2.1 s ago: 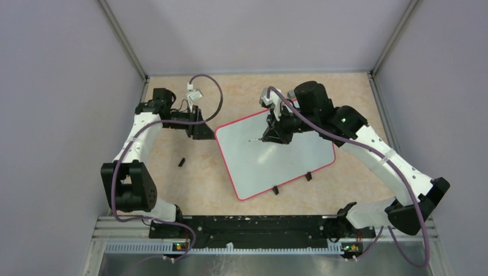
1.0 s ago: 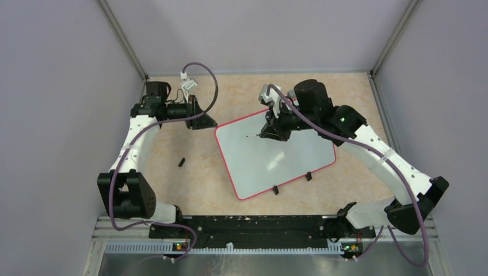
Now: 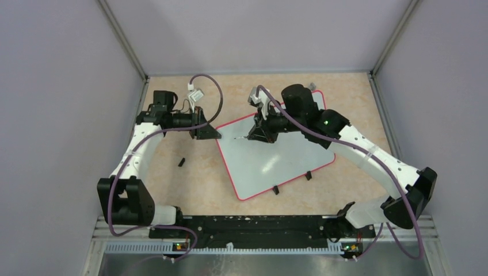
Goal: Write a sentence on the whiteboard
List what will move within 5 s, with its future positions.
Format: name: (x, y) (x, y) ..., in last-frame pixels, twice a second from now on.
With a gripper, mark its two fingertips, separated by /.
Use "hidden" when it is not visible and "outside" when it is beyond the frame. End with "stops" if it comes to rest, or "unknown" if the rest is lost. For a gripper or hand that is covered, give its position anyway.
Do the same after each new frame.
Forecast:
marker pen: (248, 137) (245, 135) (242, 133) (239, 131) (236, 133) (234, 135) (238, 140) (243, 145) (241, 149) (238, 151) (246, 139)
robot's right gripper: (248, 136)/(248, 135) (241, 138)/(241, 138) (239, 133)/(240, 132) (240, 130)/(240, 130) (236, 129)/(236, 129) (233, 134)/(234, 133) (237, 140)/(237, 140) (244, 142)/(244, 141) (241, 150)/(241, 150) (237, 151)/(237, 150) (246, 138)/(246, 138)

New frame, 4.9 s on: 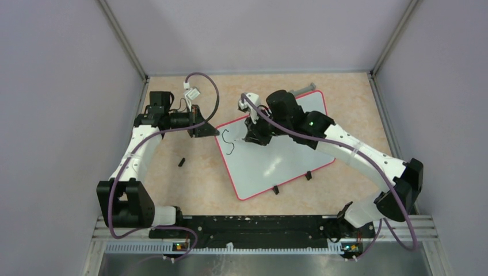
marker pen: (246, 140) (243, 137) (250, 134) (250, 133) (247, 130) (247, 135) (250, 145) (253, 143) (256, 139) stops
robot's right gripper: (245, 138)/(246, 138) (243, 136)/(244, 135) (249, 133)/(249, 132) (251, 132)/(251, 132) (246, 129)/(246, 128) (246, 132)/(246, 132) (250, 143)/(250, 142) (254, 141)/(254, 141) (255, 137)/(256, 137) stops

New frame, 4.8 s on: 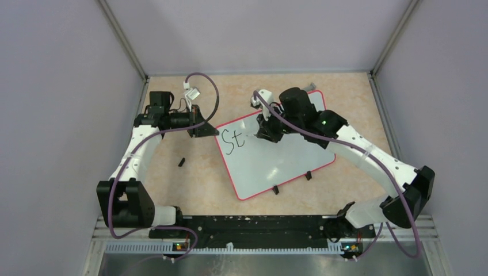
marker pen: (258, 136) (258, 137) (261, 134) (260, 129) (256, 133) (257, 140) (261, 135) (264, 131) (265, 130) (266, 124) (267, 124)
robot's right gripper: (258, 134)/(258, 133) (258, 136)/(258, 135) (262, 132)/(262, 132) (261, 126)/(261, 125) (255, 131)/(255, 130) (258, 139)/(258, 138) (263, 137)/(263, 136) (266, 128)/(266, 128) (265, 128)/(265, 128) (267, 120)/(267, 120) (267, 122)/(267, 122)

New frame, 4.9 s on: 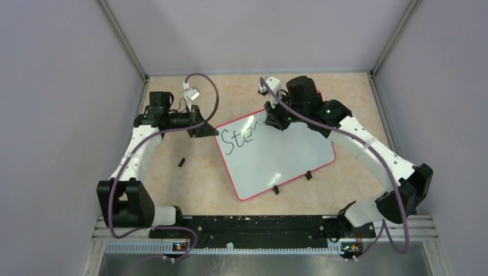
marker pen: (266, 122) (269, 138) (266, 137) (266, 133) (268, 128) (270, 127) (272, 129) (270, 132) (270, 134) (277, 129) (279, 127)
robot's right gripper: (267, 121)/(267, 120) (269, 137)/(270, 136) (264, 144)/(264, 144) (267, 128)/(267, 127) (268, 126)/(268, 126) (271, 124)/(271, 124) (273, 128)/(273, 127) (270, 131)/(271, 131) (268, 134)/(269, 133) (279, 126)/(279, 126) (279, 126)/(280, 125)

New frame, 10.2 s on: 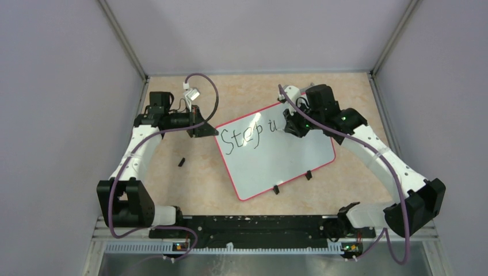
marker pen: (286, 130) (285, 126) (284, 122) (287, 119) (290, 125) (291, 128) (290, 120) (291, 118) stops
robot's right gripper: (286, 128)/(287, 128) (285, 124)/(286, 124) (284, 119)/(284, 119) (288, 117)/(289, 117) (290, 122)/(290, 122) (291, 128)/(292, 127) (291, 117)/(291, 117) (291, 117)/(291, 116) (296, 114)/(296, 114) (293, 115)/(294, 114) (292, 113)/(293, 112)

